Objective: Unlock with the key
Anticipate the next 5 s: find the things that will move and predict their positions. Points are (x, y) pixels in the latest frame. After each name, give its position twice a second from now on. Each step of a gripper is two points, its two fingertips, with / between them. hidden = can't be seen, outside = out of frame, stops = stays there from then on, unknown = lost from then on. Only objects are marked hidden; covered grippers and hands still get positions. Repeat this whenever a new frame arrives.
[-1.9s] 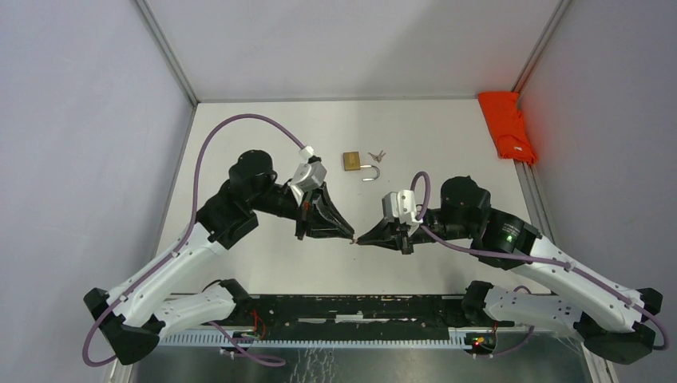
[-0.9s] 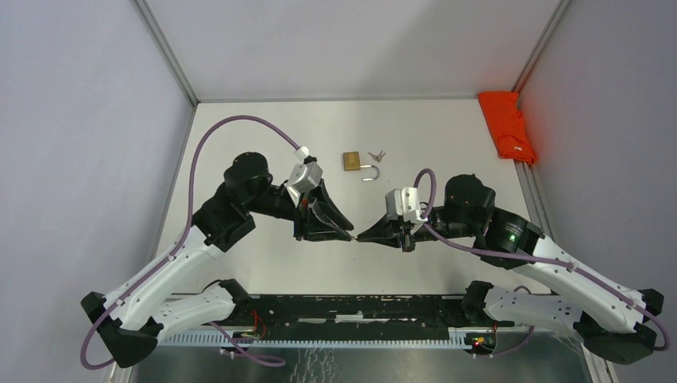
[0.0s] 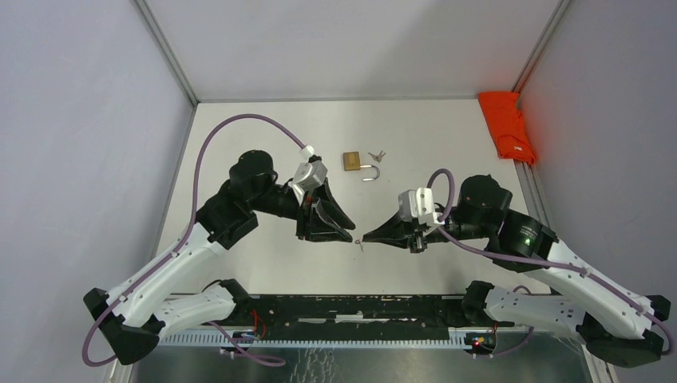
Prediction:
small silver key: (361, 243) (357, 240) (353, 237) (352, 235) (356, 237) (356, 238) (355, 227) (350, 220) (346, 221) stops
robot's left gripper: (355, 228)/(353, 237) (356, 231)/(353, 241) (354, 239)/(350, 249) (350, 245)/(350, 245) (350, 242)/(350, 242) (350, 242)/(350, 242) (349, 225)/(349, 225) (345, 222)/(345, 222) (340, 226)/(340, 226) stops
robot's right gripper: (364, 237)/(364, 237) (362, 235)/(362, 235) (354, 229)/(354, 229) (352, 229)/(352, 229) (362, 231)/(362, 231) (366, 237)/(366, 237) (366, 233)/(367, 214) (353, 212)/(354, 205) (341, 216)/(341, 213) (341, 220)/(342, 217) (342, 222)/(342, 219)

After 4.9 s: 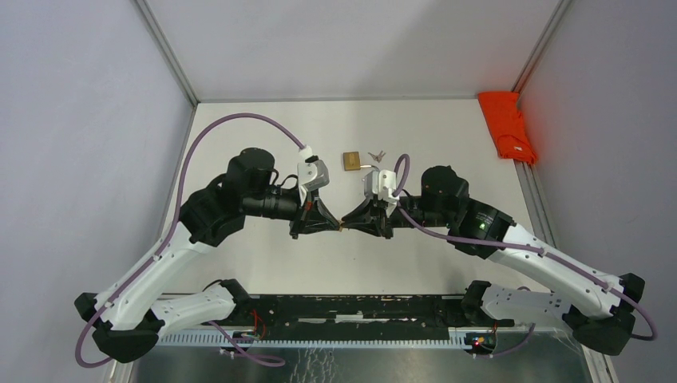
small silver key: (342, 222) (342, 225) (341, 227) (340, 227) (339, 227) (346, 224) (356, 219) (355, 215) (348, 209) (345, 206) (346, 203)
robot's left gripper: (340, 226)/(340, 226) (340, 226)/(340, 226) (339, 226)/(339, 226) (339, 226)/(339, 226) (340, 226)/(340, 226) (339, 215)/(339, 215) (342, 183)/(342, 183) (351, 185)/(351, 185) (344, 196)/(344, 196) (352, 195)/(352, 195) (351, 193)/(351, 193)
robot's right gripper: (342, 223)/(342, 219) (343, 226)/(343, 220) (342, 227)/(342, 226) (341, 230)/(341, 224) (339, 228)/(339, 228) (344, 220)/(344, 220) (362, 220)/(362, 220) (362, 213)/(362, 213) (358, 205)/(358, 205) (344, 210)/(344, 210) (347, 201)/(347, 201)

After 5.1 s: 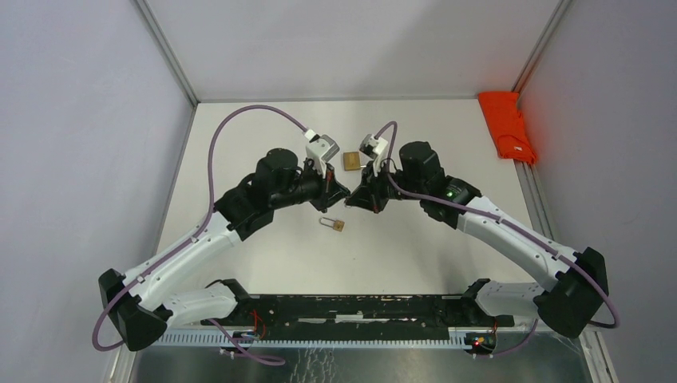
small silver key: (347, 201) (347, 191) (348, 191) (346, 195) (347, 193) (347, 192) (348, 190) (360, 183) (384, 196) (391, 203) (389, 204)
robot's left gripper: (350, 193)/(350, 193) (350, 195)/(350, 195) (344, 185)/(344, 185) (347, 182)/(347, 182) (349, 181)/(349, 181) (349, 180)/(349, 180) (348, 180)/(348, 180) (337, 173)/(338, 173) (332, 202)/(335, 203) (325, 223)/(331, 225) (333, 221)/(338, 223)
robot's right gripper: (347, 200)/(347, 200) (349, 186)/(349, 186) (351, 193)/(351, 193) (347, 196)/(347, 196) (347, 194)/(347, 194) (349, 192)/(349, 192) (351, 189)/(351, 189) (366, 184)/(366, 184) (397, 190)/(397, 190) (394, 207)/(394, 207) (393, 206)/(393, 206)

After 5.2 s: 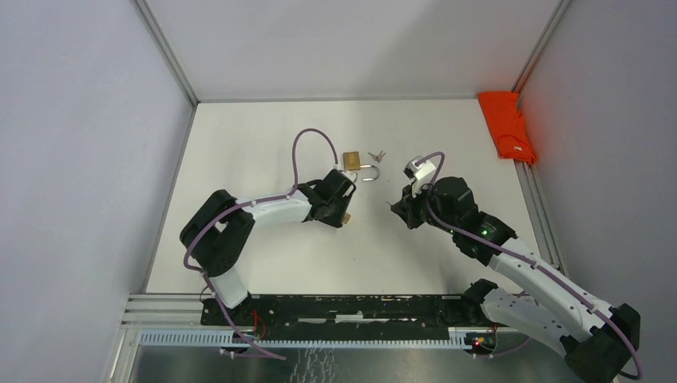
small brass padlock: (340, 217) (339, 216) (339, 215) (338, 217) (346, 221) (359, 218) (364, 212) (356, 212) stops
small silver key: (389, 204) (393, 202) (397, 201) (397, 201) (398, 199) (401, 194) (402, 191) (401, 189) (403, 188) (408, 186) (413, 182)
robot's left gripper: (336, 221)/(340, 223) (331, 208)/(339, 211) (337, 211)/(337, 211) (337, 217)/(337, 217) (347, 224)/(347, 224) (360, 219)/(360, 219) (358, 207)/(358, 207) (345, 214)/(345, 214) (347, 193)/(355, 195) (356, 198)/(362, 205) (353, 211)/(359, 219)
robot's right gripper: (393, 206)/(393, 206) (398, 205)/(398, 205) (401, 204)/(401, 204) (401, 204)/(401, 204) (402, 202)/(402, 202) (405, 196)/(405, 196) (406, 193)/(406, 193) (406, 191)/(406, 191) (406, 191)/(406, 191) (415, 188)/(415, 188) (420, 183)/(420, 183)

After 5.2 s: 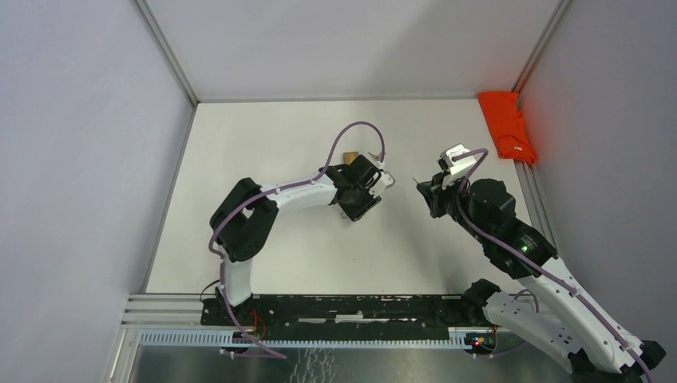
robot's left gripper: (353, 210)/(359, 218) (356, 205)/(363, 213) (356, 207)/(362, 215) (359, 210)/(363, 215) (356, 189)/(360, 194) (364, 193)/(367, 200) (354, 229)/(356, 237) (357, 248)/(358, 257) (351, 241)/(353, 249) stops
robot's right gripper: (420, 184)/(420, 184) (419, 184)/(419, 184) (417, 185)/(417, 185) (414, 185)/(414, 185) (429, 175)/(429, 175) (404, 177)/(404, 177) (379, 199)/(379, 199) (373, 229)/(373, 229) (372, 254)/(372, 254) (366, 246)/(366, 246) (364, 244)/(364, 244)

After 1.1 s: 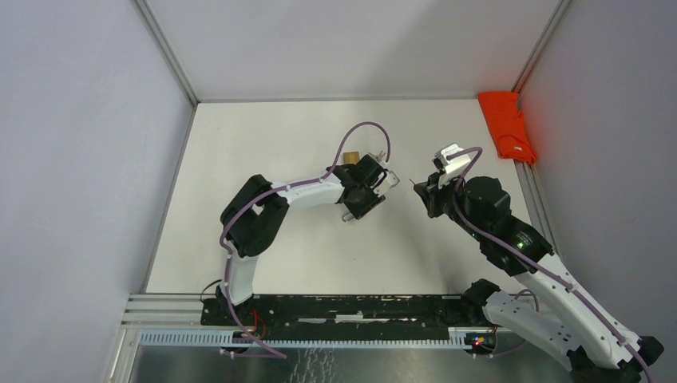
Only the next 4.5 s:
robot's left gripper: (357, 208)/(363, 216) (359, 209)/(362, 214) (358, 179)/(362, 185) (363, 206)/(366, 214) (353, 233)/(354, 242) (355, 247)/(357, 256) (351, 241)/(353, 249) stops
robot's right gripper: (417, 185)/(417, 185) (415, 185)/(415, 185) (430, 173)/(430, 173) (397, 180)/(397, 180) (375, 208)/(375, 208) (374, 234)/(374, 234) (371, 253)/(371, 253) (364, 243)/(364, 243) (364, 244)/(364, 244) (363, 249)/(363, 249)

